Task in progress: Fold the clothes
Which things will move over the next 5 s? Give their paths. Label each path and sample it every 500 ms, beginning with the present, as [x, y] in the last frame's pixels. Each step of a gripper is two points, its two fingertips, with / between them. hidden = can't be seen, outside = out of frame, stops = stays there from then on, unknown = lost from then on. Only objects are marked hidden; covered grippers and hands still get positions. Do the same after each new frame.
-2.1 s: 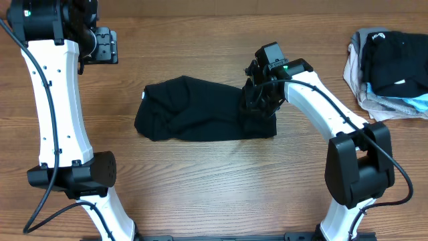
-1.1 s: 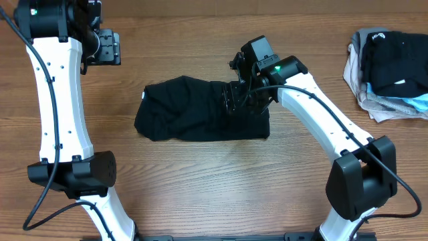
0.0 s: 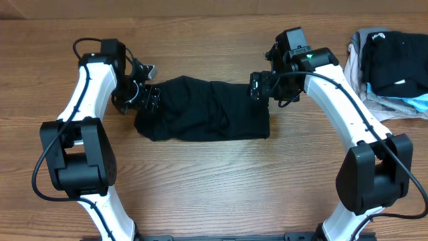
black garment: [201, 110] [203, 111] [205, 111] [200, 112] [180, 113] [172, 110] [164, 108] [178, 111] [188, 113] [186, 112] [185, 110]
robot's left gripper: [143, 105]/[163, 107] [138, 108]/[159, 113] [147, 113]/[156, 115] [155, 121]/[156, 121] [129, 111]/[130, 111] [121, 98]/[121, 98] [134, 89]/[134, 89] [183, 90]/[183, 91] [193, 96]/[209, 105] [216, 76]/[233, 84] [154, 17]/[181, 18]
robot's right gripper: [249, 94]/[276, 96] [253, 98]/[281, 100] [254, 100]/[282, 101] [258, 100]/[277, 101] [241, 96]/[241, 96] [228, 115]/[228, 115] [225, 120]/[225, 120] [231, 107]/[231, 107] [291, 32]/[292, 32] [295, 34]/[296, 35] [256, 61]/[269, 65]

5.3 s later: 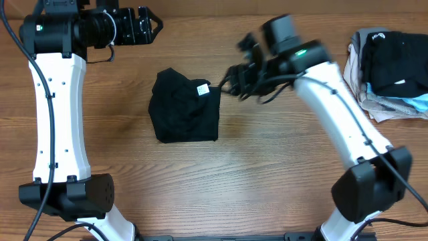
black garment: [184, 109] [185, 110] [187, 110] [192, 113] [196, 115] [196, 115] [196, 115] [196, 115] [210, 108] [218, 105] [218, 106]
robot's left gripper: [132, 28]/[160, 25] [124, 33]/[154, 30] [120, 38]/[151, 36] [120, 39]/[151, 37] [120, 39]/[152, 38] [120, 39]/[152, 38] [120, 39]/[152, 38] [120, 39]/[152, 38] [118, 39]/[150, 38] [117, 39]/[150, 38] [113, 40]/[149, 38]
robot's right gripper: [216, 93]/[233, 93] [185, 108]/[203, 107] [217, 128]/[217, 128] [225, 136]/[243, 138] [224, 84]/[247, 82] [211, 91]/[230, 87] [210, 93]/[219, 91] [211, 95]/[214, 94] [240, 87]/[240, 87] [243, 104]/[263, 108] [249, 100]/[270, 111]

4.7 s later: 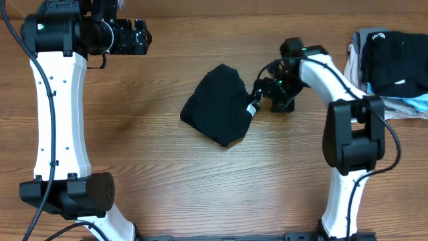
black garment: [218, 106] [218, 106] [211, 102] [251, 82] [293, 57] [343, 23] [389, 22] [393, 40] [398, 57] stops
robot's left gripper: [116, 39]/[150, 38] [112, 40]/[148, 38] [110, 41]/[146, 39] [111, 43]/[147, 42] [116, 52]/[150, 49] [128, 70]/[158, 66] [134, 86]/[162, 82] [136, 85]/[164, 81] [139, 83]/[167, 80] stops
robot's right gripper: [250, 103]/[272, 111] [235, 115]/[257, 127] [221, 111]/[236, 123] [232, 113]/[233, 113] [294, 54]/[294, 54] [364, 17]/[364, 18] [406, 21]/[407, 22] [406, 50]/[406, 50] [420, 73]/[424, 92] outside [408, 19]/outside

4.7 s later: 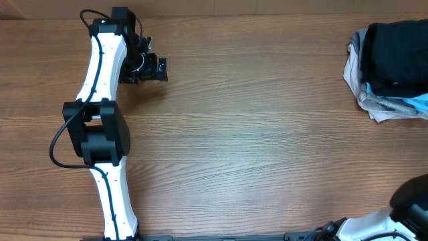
robot's right gripper: outside [412, 14]/outside [404, 30]/outside [385, 46]/[414, 58] [386, 47]/[414, 59] [410, 13]/outside outside [349, 9]/[384, 25] outside/[419, 3] [343, 65]/[382, 72] [309, 125]/[342, 125]

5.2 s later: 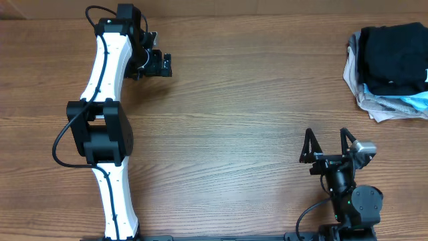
robot's left gripper: [143, 75]/[171, 73] [143, 75]/[171, 73] [143, 75]/[171, 73] [143, 75]/[171, 73] [135, 40]/[167, 41] outside [91, 66]/[135, 71] [110, 120]/[148, 125] [110, 133]/[148, 135] [115, 140]/[151, 142] [115, 140]/[150, 142]

